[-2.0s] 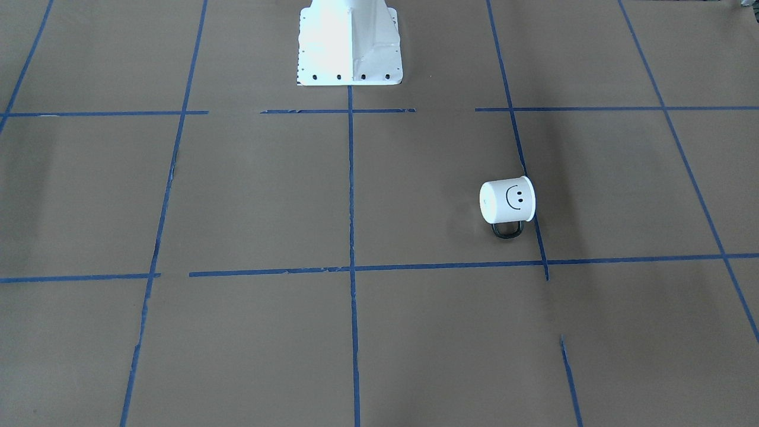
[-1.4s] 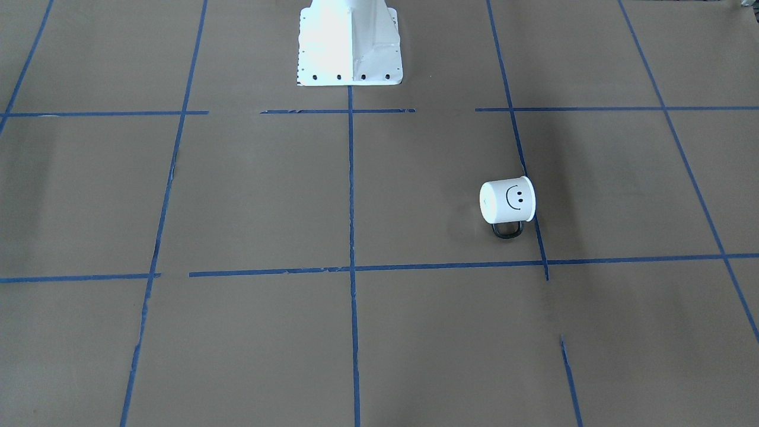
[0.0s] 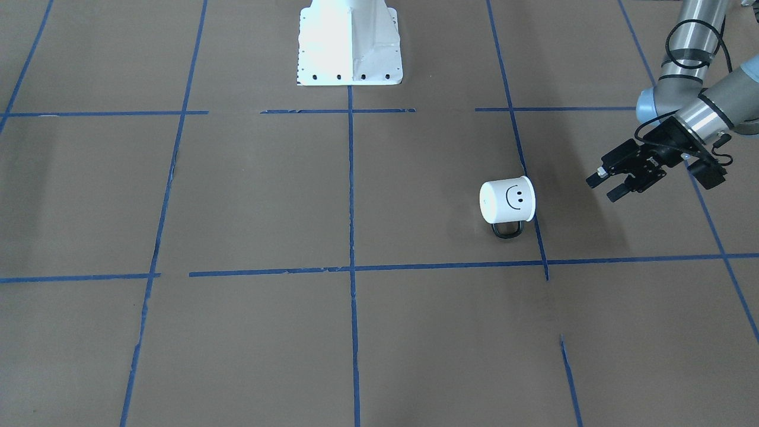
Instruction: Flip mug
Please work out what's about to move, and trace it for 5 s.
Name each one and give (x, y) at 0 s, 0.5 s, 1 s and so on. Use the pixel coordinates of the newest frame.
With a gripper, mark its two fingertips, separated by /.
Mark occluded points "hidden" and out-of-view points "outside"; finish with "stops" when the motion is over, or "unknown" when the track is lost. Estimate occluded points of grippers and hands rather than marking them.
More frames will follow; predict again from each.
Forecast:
white smiley mug with black handle: (508, 203) (508, 203) (508, 203) (507, 203) (505, 203) (504, 203) (493, 199) (475, 192) (453, 189) (421, 193) (394, 193)
robot's left gripper: (609, 199)/(590, 186) (574, 194)/(567, 182) (541, 193)/(541, 182) (532, 196)/(530, 185) (521, 198)/(518, 187) (513, 201)/(511, 194) (500, 199)/(500, 198) (477, 186)/(477, 186) (452, 186)/(451, 186) (411, 187)/(408, 187) (375, 187)/(372, 187)

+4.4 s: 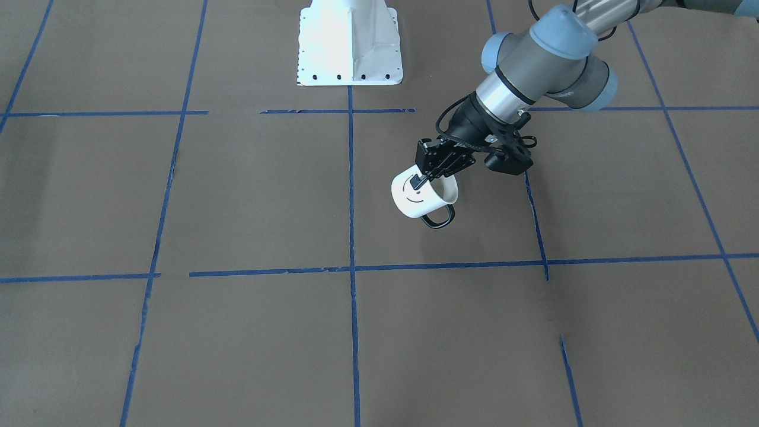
white smiley mug with black handle: (425, 193) (398, 193) (383, 191) (371, 189) (362, 187) (358, 187) stops
robot's left gripper: (416, 187)/(413, 187) (379, 187)/(376, 187) (359, 190)/(356, 190) (349, 190)/(346, 190) (341, 186)/(338, 187) (345, 185)/(330, 185) (354, 171)/(310, 171) (387, 174)/(340, 168) (467, 200)/(417, 187) (591, 232)/(538, 213) (749, 237)/(690, 221)

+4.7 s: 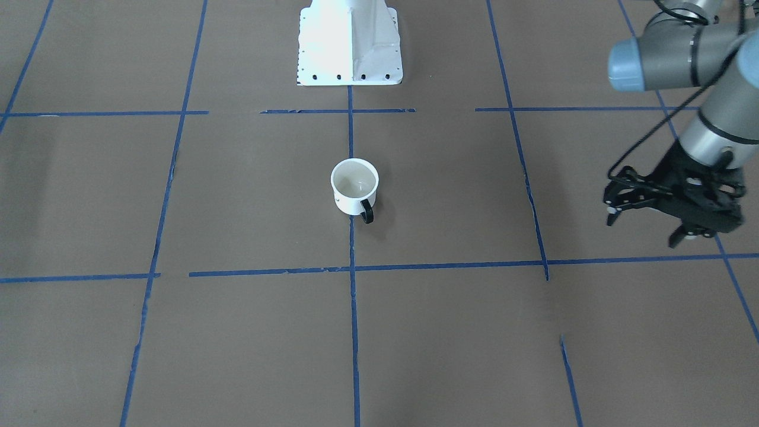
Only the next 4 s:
robot's left gripper: (667, 243)/(610, 223) outside/(738, 204) outside outside outside stops

